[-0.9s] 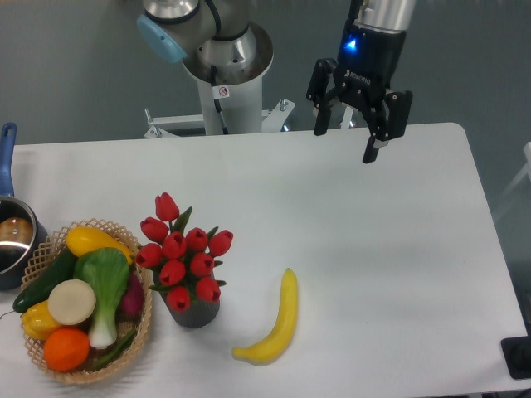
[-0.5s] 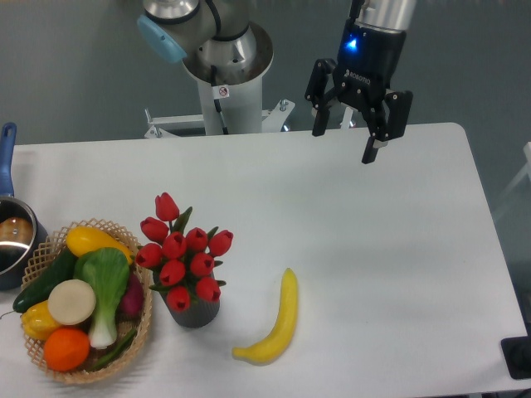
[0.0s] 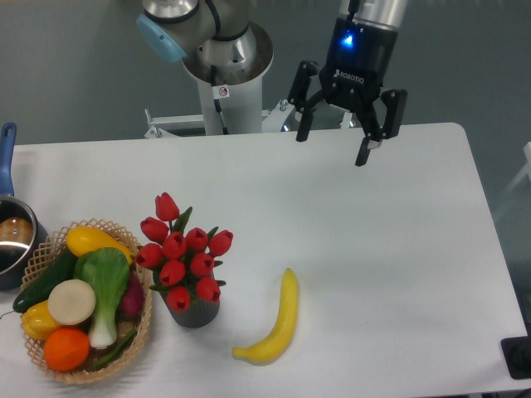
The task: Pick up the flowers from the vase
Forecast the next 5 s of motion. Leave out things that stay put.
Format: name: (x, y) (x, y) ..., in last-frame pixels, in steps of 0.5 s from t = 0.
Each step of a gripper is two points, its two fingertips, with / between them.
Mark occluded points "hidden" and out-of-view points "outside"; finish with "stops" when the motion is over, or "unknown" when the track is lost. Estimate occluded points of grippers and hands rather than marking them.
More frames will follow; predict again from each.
gripper: (357, 165)/(302, 142) (345, 173)/(283, 150) (327, 189)/(265, 161) (308, 202)/(254, 172) (265, 215)/(224, 183) (254, 228)/(214, 191) (251, 243)/(213, 205) (242, 258)/(205, 219) (227, 270)/(193, 230) (213, 277)/(182, 236) (206, 281)/(176, 240)

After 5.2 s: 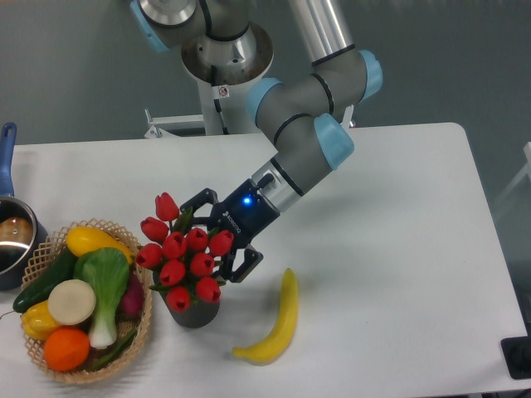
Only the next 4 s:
red tulip bouquet: (183, 255) (183, 255) (177, 252) (172, 250) (169, 244) (174, 222) (185, 201) (216, 181) (269, 161)
gripper: (203, 284)/(174, 242) (193, 288)/(166, 245) (180, 284)/(162, 255) (173, 277)/(163, 260) (176, 270)/(164, 253) (178, 252)/(164, 234) (177, 238)/(160, 218) (221, 218)/(201, 198) (267, 201)/(243, 183)

